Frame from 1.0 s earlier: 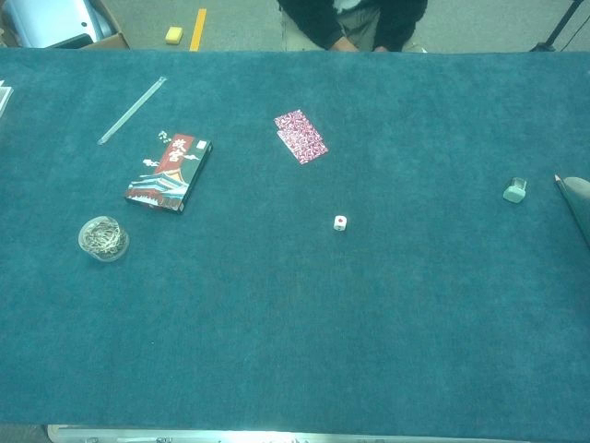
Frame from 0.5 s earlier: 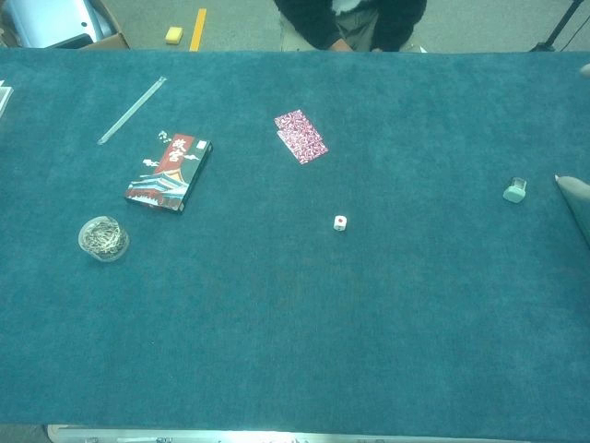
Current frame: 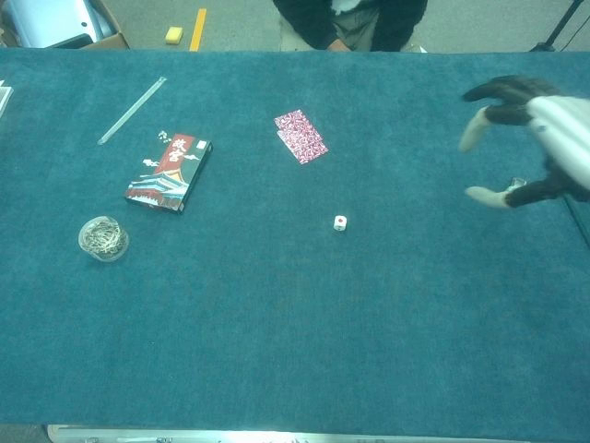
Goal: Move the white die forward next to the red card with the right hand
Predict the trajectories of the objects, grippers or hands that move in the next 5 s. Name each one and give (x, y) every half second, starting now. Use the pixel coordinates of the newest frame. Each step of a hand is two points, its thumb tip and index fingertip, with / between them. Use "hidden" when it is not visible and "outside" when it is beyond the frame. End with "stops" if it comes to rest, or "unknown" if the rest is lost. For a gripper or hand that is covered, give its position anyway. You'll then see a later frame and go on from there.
white die: (340, 222) (340, 222) (340, 222) (340, 222) (341, 220) (344, 214) (358, 184) (378, 192) (318, 170) (352, 132) (366, 117)
right robot hand: (466, 191)/(462, 150) (371, 206)/(361, 175) (349, 224)/(338, 198) (340, 231)/(333, 211) (338, 226)/(334, 213) (338, 218)/(337, 209) (349, 187)/(351, 181) (370, 196)/(371, 189) (342, 107)/(327, 11) (357, 129)/(338, 39) (402, 150)/(384, 68)

